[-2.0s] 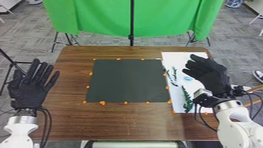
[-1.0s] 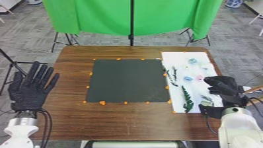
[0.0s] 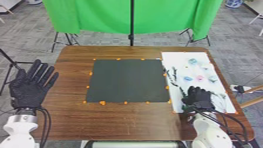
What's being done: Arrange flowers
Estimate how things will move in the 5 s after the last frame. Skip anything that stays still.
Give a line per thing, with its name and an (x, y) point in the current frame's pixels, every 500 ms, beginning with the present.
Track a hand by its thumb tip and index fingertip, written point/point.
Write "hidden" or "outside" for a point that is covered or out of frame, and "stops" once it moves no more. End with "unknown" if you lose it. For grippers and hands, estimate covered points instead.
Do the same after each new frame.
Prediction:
green fern sprig: (185, 100) (181, 99) (160, 80) (121, 75) (110, 89) (108, 89) stops
left hand: (57, 73)/(52, 67) (55, 74)/(50, 68) (53, 76)/(48, 70) (54, 79)/(50, 72) (63, 74)/(59, 68) (72, 76)/(68, 70) (71, 79)/(67, 72) (68, 82)/(64, 75) (67, 82)/(63, 75) (65, 82)/(61, 75) (57, 82)/(52, 76)
right hand: (183, 100)/(189, 91) (179, 97)/(183, 89) (158, 76)/(162, 71) (119, 71)/(121, 62) (108, 86)/(109, 77) (105, 86)/(107, 78) (103, 86)/(105, 77) (101, 87)/(104, 77) (101, 87)/(103, 75) (100, 86)/(104, 73) (112, 77)/(121, 64)

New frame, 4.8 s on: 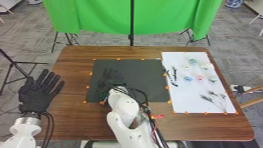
three-branched olive sprig: (215, 101) (215, 101) (215, 101) (217, 102) (219, 102) (219, 102) (214, 102) (192, 89) (145, 74) (128, 82) (119, 89)
left hand: (63, 82)/(58, 76) (47, 83)/(42, 77) (43, 81)/(37, 75) (40, 84)/(33, 78) (37, 86)/(30, 80) (38, 88)/(31, 81) (42, 88)/(36, 83) (42, 87)/(35, 83) (47, 85)/(41, 80) (54, 83)/(49, 78) (59, 82)/(53, 77)
right hand: (98, 84)/(106, 70) (133, 67)/(143, 55) (205, 86)/(217, 76) (217, 89)/(227, 82) (228, 94)/(236, 88) (224, 107)/(235, 97) (217, 109)/(223, 104) (199, 92)/(206, 86) (152, 76)/(158, 69) (135, 81)/(141, 75) (125, 86)/(131, 79)

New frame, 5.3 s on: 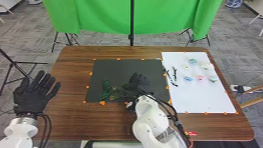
left hand: (59, 83)/(53, 78) (55, 85)/(48, 80) (57, 86)/(51, 80) (59, 86)/(53, 81) (61, 86)/(54, 81) (62, 86)/(56, 81) (64, 86)/(57, 81) (63, 88)/(56, 82) (61, 88)/(54, 83) (61, 87)/(54, 82) (63, 87)/(56, 81)
right hand: (124, 87)/(131, 79) (133, 99)/(140, 88) (129, 99)/(136, 88) (125, 100)/(133, 88) (122, 100)/(130, 88) (122, 100)/(130, 88) (121, 100)/(130, 88) (122, 99)/(131, 86) (136, 88)/(144, 77) (156, 73)/(163, 66) (160, 74)/(166, 66)

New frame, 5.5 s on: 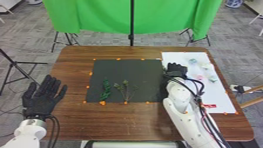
dark forked sprig: (171, 76) (169, 77) (156, 84) (149, 89) (150, 90) (150, 90) (150, 90) (150, 90) (150, 90) hidden (150, 90)
left hand: (65, 86)/(59, 81) (64, 89)/(57, 84) (64, 90)/(57, 84) (64, 88)/(57, 82) (62, 88)/(55, 83) (62, 89)/(55, 83) (63, 88)/(56, 83) (63, 89)/(56, 84) (63, 88)/(56, 83) (67, 81)/(62, 75) (69, 77)/(63, 72)
right hand: (164, 75)/(169, 67) (164, 76)/(168, 67) (156, 76)/(158, 66) (146, 81)/(150, 72) (146, 82)/(152, 70) (165, 80)/(171, 67) (184, 81)/(187, 70) (177, 79)/(179, 70) (142, 72)/(143, 63) (94, 77)/(89, 65) (87, 86)/(83, 75)

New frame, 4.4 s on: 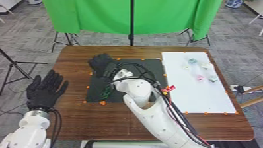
right hand: (95, 74)/(90, 63) (88, 85)/(83, 75) (87, 87)/(82, 75) (90, 87)/(85, 75) (92, 87)/(88, 75) (95, 87)/(91, 74) (90, 92)/(86, 81) (87, 96)/(81, 86) (89, 95)/(84, 84) (99, 89)/(95, 79) (138, 85)/(138, 75)

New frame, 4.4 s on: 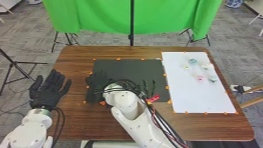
pink flower: (200, 78) hidden hidden hidden hidden hidden (124, 52) hidden (107, 65) (104, 67) (101, 69)
left hand: (69, 81)/(63, 75) (66, 83)/(59, 78) (62, 86)/(55, 81) (59, 88)/(52, 83) (60, 88)/(53, 83) (61, 90)/(54, 85) (65, 86)/(59, 81) (70, 83)/(63, 77) (71, 80)/(65, 75) (71, 77)/(64, 72) (70, 74)/(63, 70)
right hand: (91, 90)/(87, 79) (130, 86)/(130, 75) (169, 81)/(173, 71) (192, 79)/(198, 70) (194, 77)/(199, 69) (181, 66)/(185, 58) (134, 55)/(135, 46) (116, 63)/(115, 54) (109, 68)/(107, 58) (105, 69)/(102, 59) (102, 71)/(99, 63)

